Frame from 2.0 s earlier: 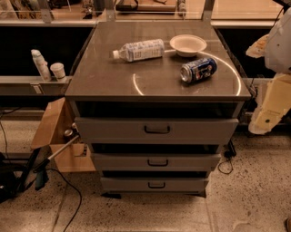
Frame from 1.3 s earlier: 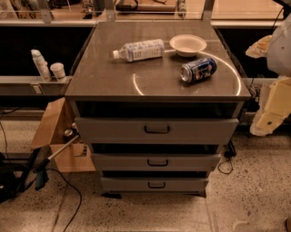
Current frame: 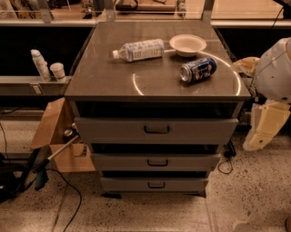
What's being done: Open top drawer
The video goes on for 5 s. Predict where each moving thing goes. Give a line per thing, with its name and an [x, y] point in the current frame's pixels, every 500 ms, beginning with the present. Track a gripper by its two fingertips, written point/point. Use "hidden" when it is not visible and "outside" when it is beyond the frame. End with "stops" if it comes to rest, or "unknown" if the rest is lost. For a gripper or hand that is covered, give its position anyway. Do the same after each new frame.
robot gripper: [231, 68]/[246, 148] [220, 77]/[233, 154] [218, 82]/[231, 156] [215, 89]/[226, 159] [209, 97]/[219, 162] [203, 103]/[213, 163] [199, 106]/[208, 163] [197, 108]/[205, 164] [194, 111]/[202, 165] [190, 113]/[200, 165] [187, 114]/[198, 164]

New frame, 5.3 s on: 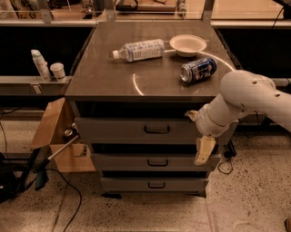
robot gripper: [185, 114]/[197, 164] [182, 112]/[192, 160] [181, 113]/[191, 160] [183, 113]/[193, 160] [189, 116]/[199, 165] [192, 117]/[202, 168] [189, 114]/[198, 164] [187, 114]/[197, 163] [189, 116]/[198, 166] [192, 119]/[201, 171] [195, 123]/[203, 175]

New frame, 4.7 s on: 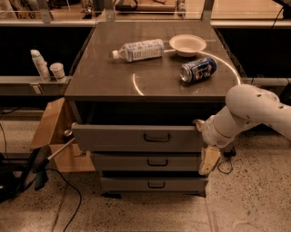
grey top drawer: [156, 129] [156, 130] [156, 130] [156, 130] [156, 130] [157, 132] [157, 132] [157, 135] [157, 136] [157, 137] [157, 140]
robot gripper: [193, 122]/[202, 174] [196, 123]/[204, 176] [194, 122]/[202, 173] [191, 120]/[200, 170] [189, 121]/[199, 170] [192, 125]/[201, 177] [193, 126]/[203, 179] [201, 132]/[212, 184] [205, 135]/[217, 188] [206, 137]/[219, 191] [206, 141]/[221, 198]

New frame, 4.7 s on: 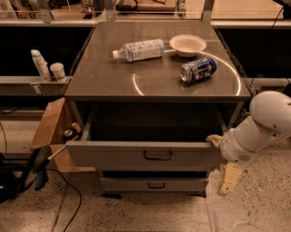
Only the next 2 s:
grey top drawer: [156, 138] [157, 140] [157, 144] [157, 148] [157, 153]
robot gripper: [206, 139]/[221, 194] [205, 143]/[222, 199] [207, 150]/[227, 209] [211, 159]/[234, 220] [215, 168]/[241, 230]

